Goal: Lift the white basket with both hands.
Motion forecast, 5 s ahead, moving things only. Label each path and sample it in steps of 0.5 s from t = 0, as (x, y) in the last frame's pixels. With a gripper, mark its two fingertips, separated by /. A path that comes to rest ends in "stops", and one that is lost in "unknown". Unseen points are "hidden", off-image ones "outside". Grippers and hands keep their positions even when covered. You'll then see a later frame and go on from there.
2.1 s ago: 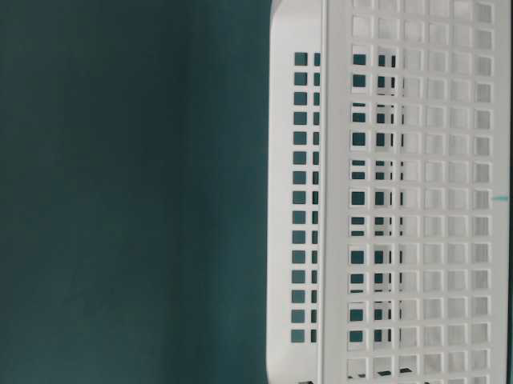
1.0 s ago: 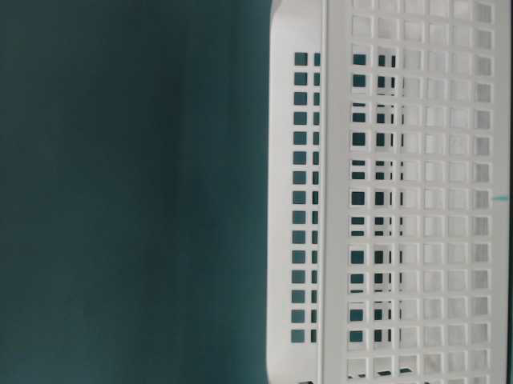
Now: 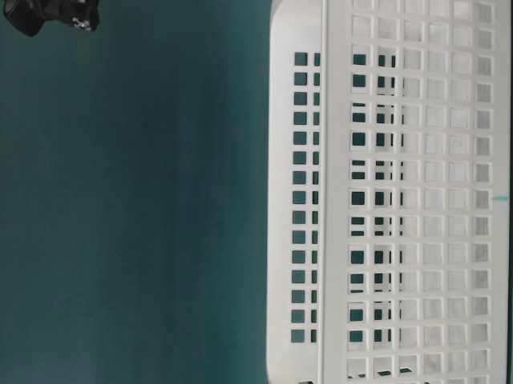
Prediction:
white plastic basket: (390, 194) (390, 194) (390, 194) (390, 194) (390, 194) (385, 194) (334, 192) (188, 195) (92, 193) (41, 196) (7, 199)
left gripper: outside outside (313, 374)/(313, 379) (363, 365)/(363, 370) (367, 365)/(367, 371) (362, 375)/(358, 382) (333, 375)/(330, 382) outside outside outside outside
right gripper: outside outside (327, 38)/(327, 42) (373, 48)/(372, 49) (387, 37)/(382, 28) (401, 3)/(391, 0) (346, 4)/(336, 0) (197, 9)/(188, 0) (119, 3)/(108, 0) outside outside

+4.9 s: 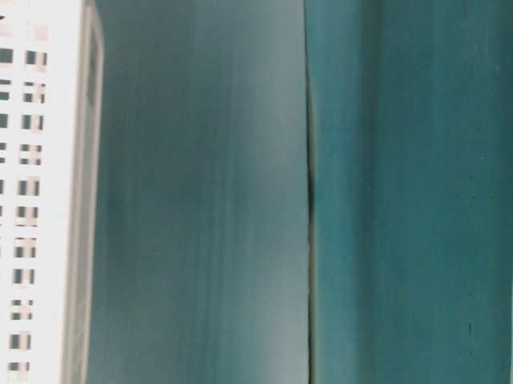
white plastic basket: (8, 200) (4, 196) (3, 196) (6, 195) (52, 191) (162, 185) (292, 190) (360, 192) (383, 194) (389, 194) (391, 194)
left gripper: outside outside outside outside outside (162, 372)/(159, 382) (255, 375)/(252, 382) (334, 376)/(328, 382) (355, 378)/(349, 382) (360, 378)/(354, 382) (361, 378)/(354, 382)
right gripper: outside outside outside outside outside outside (311, 3)/(305, 0) (354, 7)/(348, 0) (393, 7)/(386, 0) (402, 8)/(396, 0) (401, 13)/(399, 1)

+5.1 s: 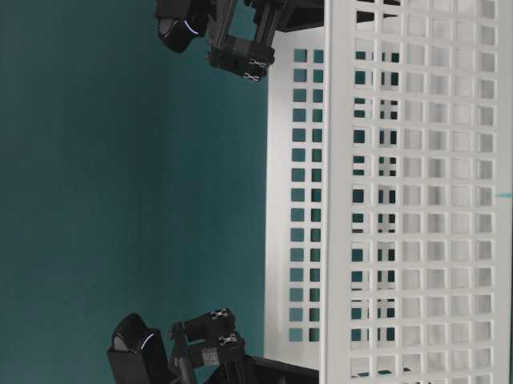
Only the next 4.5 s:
left gripper: (361, 378)/(354, 382) (364, 352)/(362, 358) (328, 343)/(330, 349) (214, 362)/(215, 367) (124, 379)/(124, 382) outside outside outside outside outside
right gripper: (401, 14)/(399, 2) (381, 50)/(380, 38) (342, 60)/(342, 52) (229, 45)/(229, 41) (123, 43)/(123, 39) outside outside outside outside outside

